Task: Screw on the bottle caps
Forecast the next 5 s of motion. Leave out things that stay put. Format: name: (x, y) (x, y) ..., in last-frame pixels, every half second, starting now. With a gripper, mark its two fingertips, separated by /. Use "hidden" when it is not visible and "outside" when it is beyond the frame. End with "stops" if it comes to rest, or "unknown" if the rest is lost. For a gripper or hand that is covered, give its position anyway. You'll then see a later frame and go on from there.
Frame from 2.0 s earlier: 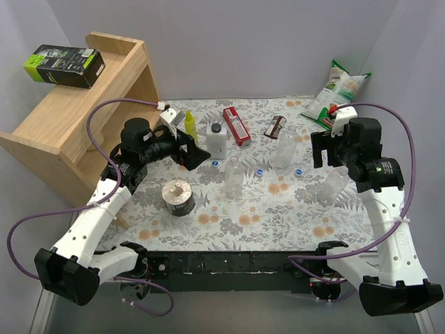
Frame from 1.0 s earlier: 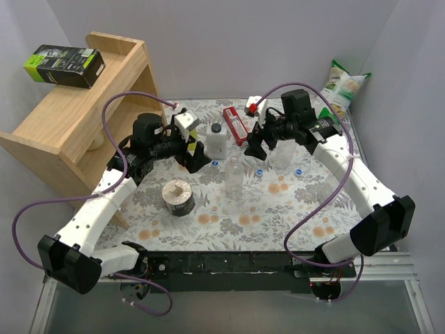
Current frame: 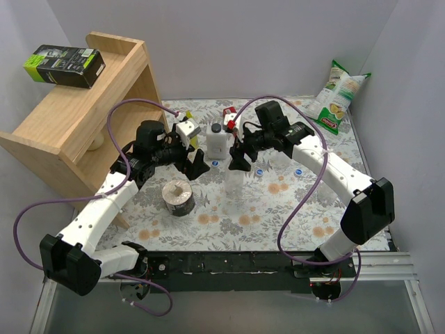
clear plastic bottle: (234, 177) (233, 176) (226, 176) (222, 175) (221, 174) (219, 167) (212, 152) (207, 152) (208, 152) (210, 152) (212, 155)
robot's left gripper: (195, 150)/(210, 167) (197, 157)/(211, 175) (210, 168)/(219, 188) (221, 172)/(224, 193) (226, 176)/(226, 189) (221, 174)/(223, 182) (211, 164)/(216, 171) (207, 164)/(212, 170) (207, 166)/(213, 171) stops
robot's right gripper: (228, 167)/(232, 150) (228, 165)/(230, 159) (223, 155)/(224, 148) (221, 160)/(220, 153) (221, 160)/(220, 152) (228, 137)/(231, 120) (252, 158)/(254, 147) (259, 173)/(259, 162) (259, 177)/(258, 168) stops

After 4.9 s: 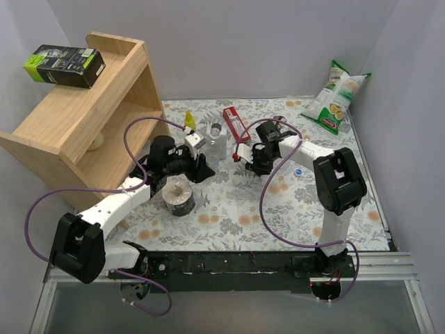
clear plastic bottle: (211, 152) (219, 173) (226, 184) (229, 192) (228, 194) (228, 194) (227, 194) (225, 192) (224, 188) stops
robot's left gripper: (210, 166)/(215, 172) (216, 184)/(219, 191) (227, 194)/(229, 203) (232, 195)/(234, 205) (231, 198)/(232, 207) (230, 198)/(232, 207) (228, 198)/(231, 207) (227, 199)/(230, 207) (226, 196)/(229, 204) stops
robot's right gripper: (258, 175)/(258, 168) (259, 167)/(259, 160) (248, 180)/(246, 171) (242, 185)/(239, 176) (238, 187)/(235, 179) (237, 186)/(233, 178) (235, 187)/(232, 179) (231, 185)/(229, 177) (228, 180)/(227, 169) (232, 187)/(231, 158) (225, 187)/(222, 160)

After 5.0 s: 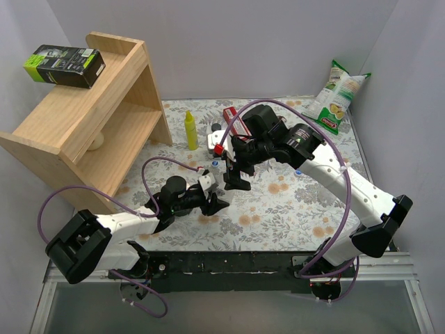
clear plastic bottle: (224, 185) (224, 184) (224, 184) (224, 183) (226, 182) (226, 183) (226, 182) (229, 176) (230, 179) (230, 179) (229, 174)
blue bottle cap: hidden hidden hidden (228, 163) hidden (229, 164) (231, 162) (233, 155) (238, 160) (238, 159) (235, 153)
robot's left gripper: (226, 195)/(230, 203) (227, 193)/(231, 201) (226, 192)/(230, 200) (226, 191)/(230, 198) (228, 192)/(232, 200) (229, 193)/(232, 201) (229, 194)/(233, 201) (232, 184)/(236, 191) (232, 191)/(235, 199) (233, 191)/(236, 199) (233, 188)/(237, 195)
robot's right gripper: (224, 187)/(222, 160) (225, 188)/(222, 161) (227, 190)/(224, 164) (238, 195)/(236, 169) (230, 173)/(231, 147) (229, 185)/(225, 160) (234, 188)/(230, 163) (246, 192)/(245, 169) (236, 178)/(234, 153) (241, 185)/(238, 160) (254, 196)/(252, 170)

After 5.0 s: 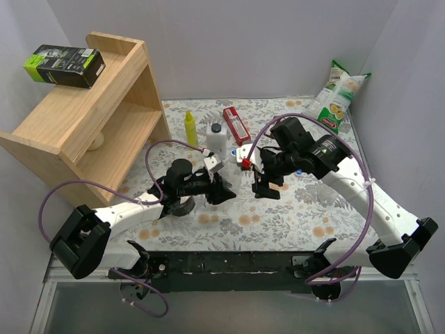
clear plastic bottle: (229, 174) (230, 180) (231, 182) (231, 182) (231, 183) (233, 184) (233, 193) (233, 196) (233, 196) (233, 196) (231, 183)
blue bottle cap: (234, 152) (238, 161) (240, 163) (240, 163) (240, 164) (243, 167) (249, 180) hidden hidden hidden hidden
robot's left gripper: (233, 188)/(236, 195) (232, 194)/(234, 202) (232, 193)/(235, 201) (232, 193)/(235, 201) (233, 195)/(235, 203) (234, 193)/(236, 201) (230, 197)/(231, 206) (227, 201)/(228, 210) (227, 201)/(228, 210) (228, 200)/(228, 209) (223, 187)/(228, 195)
robot's right gripper: (255, 195)/(253, 170) (244, 180)/(243, 153) (240, 185)/(237, 159) (245, 187)/(243, 161) (241, 186)/(240, 160) (244, 189)/(242, 162) (251, 178)/(249, 155) (254, 200)/(245, 183) (253, 198)/(245, 185) (250, 194)/(246, 186) (239, 172)/(241, 167)

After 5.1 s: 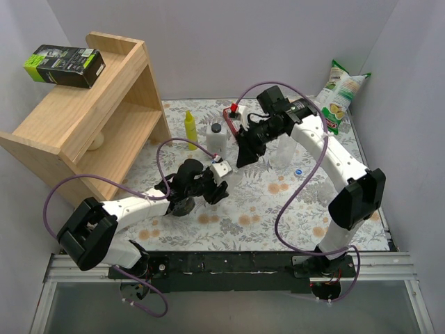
clear plastic bottle: (230, 179) (230, 183) (230, 183) (229, 176) (225, 171) (229, 178) (230, 178) (236, 166) (248, 148) (258, 139) (256, 144)
blue bottle cap: hidden (239, 168) (239, 165) (237, 156) (232, 150) (236, 158) (237, 158) (241, 146) (248, 126) (259, 116) (257, 122)
robot's left gripper: (223, 186)/(228, 193) (227, 193)/(230, 201) (230, 195)/(233, 203) (226, 185)/(231, 191) (220, 178)/(226, 185) (228, 187)/(232, 195) (230, 188)/(233, 196) (221, 175)/(234, 194) (209, 180)/(224, 198) (208, 184)/(223, 201) (208, 185)/(223, 203)
robot's right gripper: (236, 166)/(239, 160) (244, 174)/(241, 156) (237, 171)/(236, 162) (236, 160)/(238, 154) (240, 149)/(243, 141) (239, 164)/(238, 151) (233, 164)/(232, 158) (234, 157)/(234, 151) (246, 129)/(248, 123) (256, 121)/(259, 115) (255, 126)/(257, 121)

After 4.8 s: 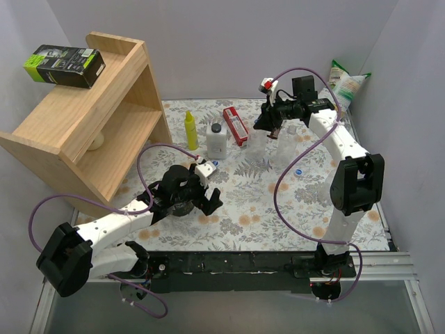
clear plastic bottle: (286, 147) (286, 147) (286, 147) (286, 147) (286, 147) (286, 147) (286, 147) (281, 153) (255, 177) (252, 178) (250, 178)
robot's left gripper: (208, 186)/(223, 203) (209, 185)/(223, 202) (209, 186)/(224, 203) (210, 186)/(224, 203) (210, 186)/(224, 204) (211, 188)/(225, 206) (211, 189)/(225, 206) (212, 188)/(225, 207) (234, 185)/(242, 206) (248, 182)/(253, 205) (250, 188)/(252, 203)
robot's right gripper: (254, 126)/(257, 121) (254, 129)/(257, 122) (253, 134)/(258, 124) (252, 136)/(260, 122) (262, 104)/(274, 90) (286, 131)/(299, 122) (285, 133)/(296, 125) (285, 137)/(291, 132) (257, 164)/(259, 156) (251, 164)/(253, 157) (248, 165)/(249, 158)

